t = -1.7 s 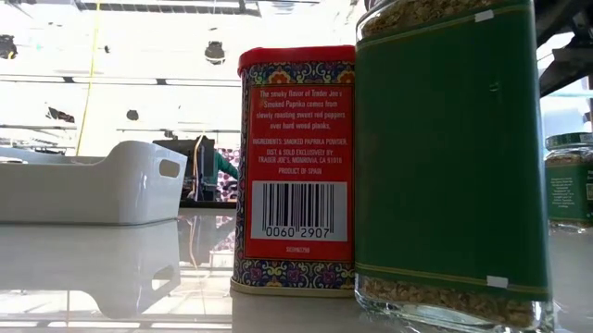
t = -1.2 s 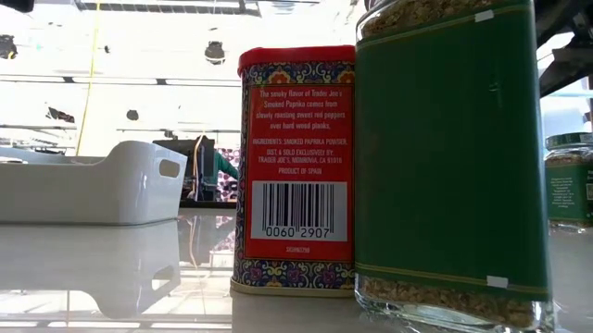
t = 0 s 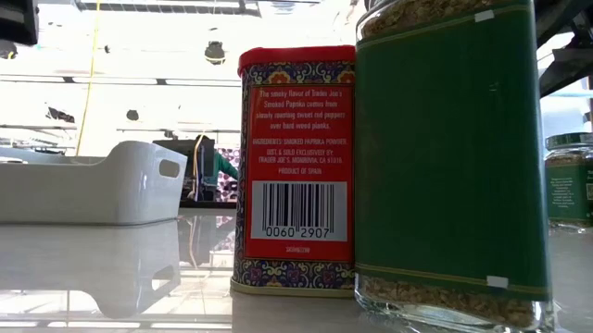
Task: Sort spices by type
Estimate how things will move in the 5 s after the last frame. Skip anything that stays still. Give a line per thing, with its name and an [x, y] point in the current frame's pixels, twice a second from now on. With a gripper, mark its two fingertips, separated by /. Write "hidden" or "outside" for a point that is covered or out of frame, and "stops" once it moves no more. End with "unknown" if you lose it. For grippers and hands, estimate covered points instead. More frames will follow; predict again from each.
dark green black pepper tin: [12, 15] [12, 18] [12, 20] [53, 28] [104, 37] [155, 46] [76, 111] [73, 159] [78, 161] [85, 162] [84, 162]
robot's left gripper: outside outside outside outside [116, 15]/outside [165, 30]/[155, 16] [94, 88]/[80, 81] [92, 133]/[76, 130] [97, 135]/[85, 132] [104, 134]/[92, 131] [103, 135]/[88, 131]
robot's right gripper: [484, 88]/[507, 120] [484, 89]/[507, 120] [485, 90]/[508, 121] [485, 90]/[507, 121] [480, 92]/[503, 122] [469, 93]/[493, 122] [445, 85]/[472, 116] [432, 80]/[458, 112] stops

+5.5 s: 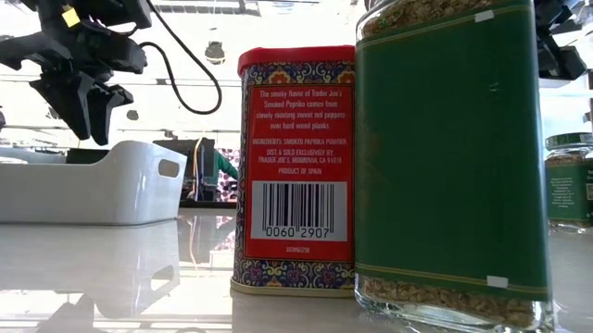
dark green black pepper tin: [94, 174] [94, 174] [94, 174] [94, 174] [94, 174] [84, 174] [71, 173] stops
robot's left gripper: [102, 135]/[87, 131] [105, 134]/[91, 130] [142, 115]/[133, 108] [146, 141]/[139, 138] [130, 156]/[123, 154] [118, 156]/[111, 155] [103, 155]/[96, 153] [102, 154]/[95, 151] [156, 80]/[151, 73] [172, 56]/[169, 50] [202, 63]/[198, 55]
robot's right gripper: [429, 76]/[455, 109] [429, 76]/[455, 109] [429, 76]/[455, 109] [429, 76]/[455, 109] [429, 76]/[455, 109] [430, 76]/[455, 109] [430, 76]/[455, 109] [430, 76]/[455, 109] [430, 77]/[455, 109] [424, 82]/[450, 112] [406, 87]/[430, 113]

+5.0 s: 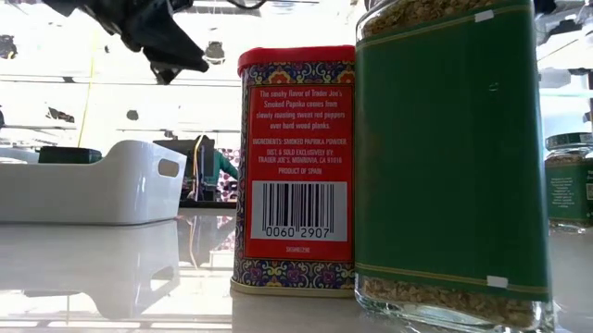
glass spice jar with green lid and label: [573, 182] [573, 182] [573, 182] [573, 182] [573, 182] [573, 182] [572, 181] [568, 175] [564, 170] [562, 166] hidden
robot's left gripper: [202, 63]/[198, 55] [195, 58]/[190, 50] [194, 67]/[189, 60] [194, 67]/[190, 60] [194, 68]/[191, 59] [194, 68]/[191, 59] [192, 71]/[189, 62] stops
robot's right gripper: [406, 87]/[430, 113] [396, 100]/[421, 121] [372, 124]/[399, 143] [373, 123]/[400, 144] [407, 92]/[415, 116] [533, 130]/[495, 146] [568, 160]/[507, 167] [580, 188]/[518, 188] [564, 188]/[525, 188] [508, 132]/[482, 134] [427, 109]/[415, 110]

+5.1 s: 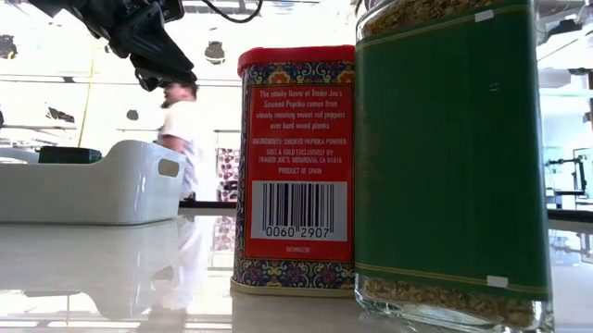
robot's right gripper: [420, 121]/[409, 122] [408, 159]/[401, 161] [405, 180]/[399, 181] [406, 181]/[400, 181] [406, 181]/[400, 181] [406, 181]/[400, 181] [406, 181]/[400, 181] [407, 181]/[400, 181] [407, 181]/[400, 181] [407, 173]/[401, 173] [405, 133]/[412, 135]

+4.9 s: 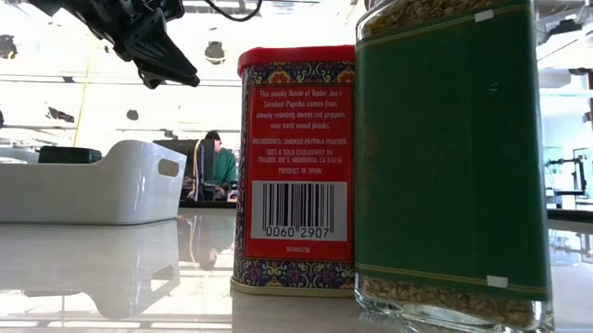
robot's left gripper: [194, 77]/[192, 71] [194, 77]/[192, 71] [192, 74]/[188, 68] [185, 82]/[182, 76] [186, 82]/[182, 75] [185, 82]/[182, 75] [186, 85]/[183, 74] [187, 87]/[183, 72] [183, 91]/[179, 77] [186, 87]/[183, 73] [192, 94]/[197, 81]
robot's right gripper: [405, 143]/[408, 143] [424, 99]/[435, 104] [427, 60]/[445, 74] [413, 57]/[438, 71] [419, 71]/[450, 84] [430, 90]/[465, 104] [411, 90]/[448, 111] [390, 67]/[436, 102] [367, 82]/[406, 109] [366, 79]/[396, 106] [414, 82]/[433, 105]

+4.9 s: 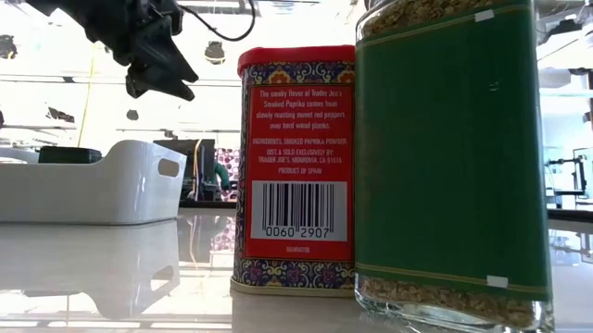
robot's left gripper: [191, 91]/[193, 78] [194, 103]/[204, 90] [192, 107]/[204, 96] [194, 93]/[207, 86] [213, 98]/[227, 91] [201, 112]/[226, 101] [203, 113]/[228, 102] [203, 113]/[227, 102] [202, 108]/[226, 97] [174, 114]/[202, 107] [159, 122]/[184, 116]
robot's right gripper: [388, 73]/[412, 101] [502, 94]/[500, 120] [485, 112]/[484, 134] [440, 119]/[450, 135] [438, 122]/[448, 136] [439, 121]/[449, 137] [439, 121]/[449, 137] [439, 121]/[449, 137] [433, 115]/[443, 133] stops

